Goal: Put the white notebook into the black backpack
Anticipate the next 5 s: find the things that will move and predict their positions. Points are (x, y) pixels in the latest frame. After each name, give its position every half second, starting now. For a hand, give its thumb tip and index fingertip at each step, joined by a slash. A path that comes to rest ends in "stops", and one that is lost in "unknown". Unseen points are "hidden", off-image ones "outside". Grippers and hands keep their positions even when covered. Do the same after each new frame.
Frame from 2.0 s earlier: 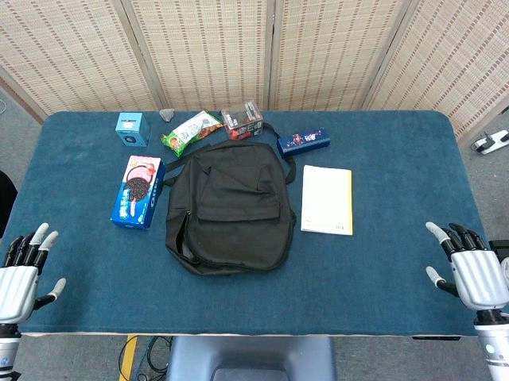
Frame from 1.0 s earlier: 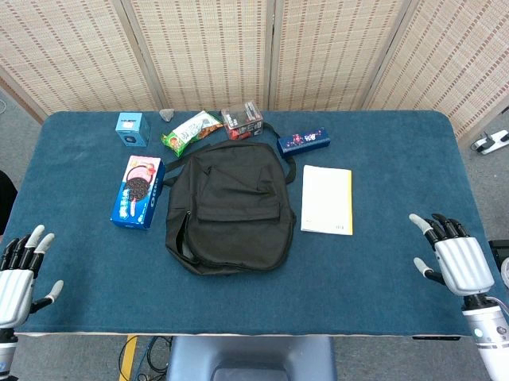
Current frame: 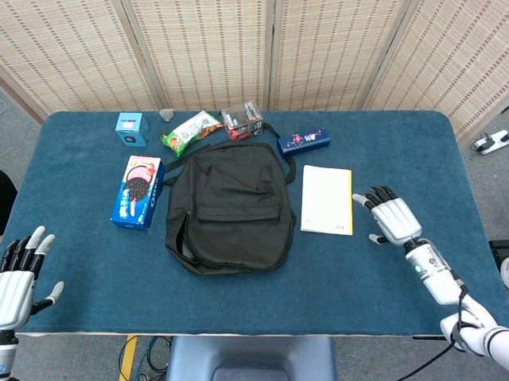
white notebook: (327, 200) (327, 200) (327, 200) (327, 200) (326, 199) (324, 197) (321, 193) (313, 184) (311, 181) stops
right hand: (370, 236)/(353, 195) (358, 232)/(337, 197) (354, 233)/(332, 199) (353, 233)/(331, 200) (350, 233)/(326, 202) (346, 233)/(322, 204) (340, 228)/(320, 202) (330, 216)/(314, 195) (325, 209)/(312, 191) (321, 209)/(313, 193) (326, 208)/(322, 198)

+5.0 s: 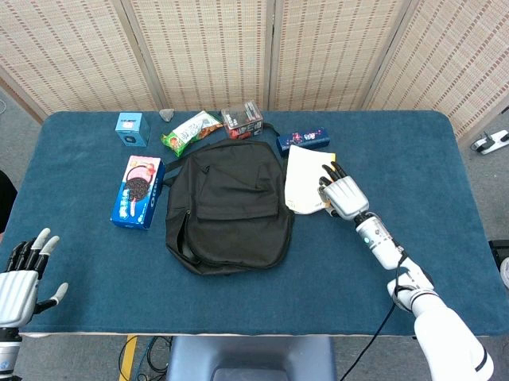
white notebook: (309, 179) (314, 179) (340, 183) (366, 171) (374, 172) (372, 175) (373, 177) (373, 177) (372, 177) (343, 185) (289, 215)
left hand: (67, 284)/(58, 237) (74, 271)/(69, 225) (115, 252)/(124, 208) (173, 253)/(193, 223) (198, 256)/(221, 227) (205, 262)/(231, 231) (210, 260)/(233, 230) (219, 245)/(227, 228) (218, 234)/(220, 224) (206, 209)/(205, 197) (207, 193)/(206, 182)
right hand: (326, 208)/(322, 198) (334, 204)/(331, 194) (361, 190)/(361, 179) (392, 181)/(394, 171) (401, 183)/(402, 172) (399, 186)/(402, 175) (400, 189)/(403, 178) (400, 188)/(403, 178) (398, 189)/(400, 179) (376, 201)/(377, 189) (325, 225)/(324, 214)

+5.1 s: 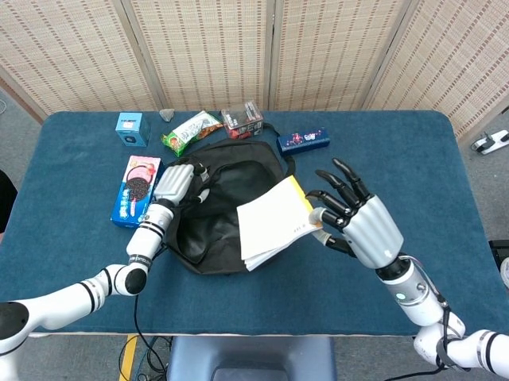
white notebook: (277, 221) (246, 241) (243, 242) (242, 235) (236, 225) (231, 216) (231, 213) (233, 213) (234, 214) hidden hidden
left hand: (208, 190)/(207, 179) (208, 181)/(204, 168) (204, 178)/(201, 166) (204, 178)/(201, 166) (203, 179)/(200, 167) (201, 179)/(198, 167) (201, 184)/(197, 171) (201, 191)/(199, 178) (201, 225)/(211, 198) (165, 219)/(169, 177) (95, 218)/(85, 175)
right hand: (313, 231)/(312, 219) (274, 244)/(271, 233) (266, 248)/(261, 237) (268, 252)/(263, 242) (262, 243)/(254, 231) (255, 232)/(248, 221) (260, 231)/(247, 211) (273, 234)/(249, 201) (329, 233)/(303, 189) (366, 233)/(352, 181) (405, 244)/(398, 210)

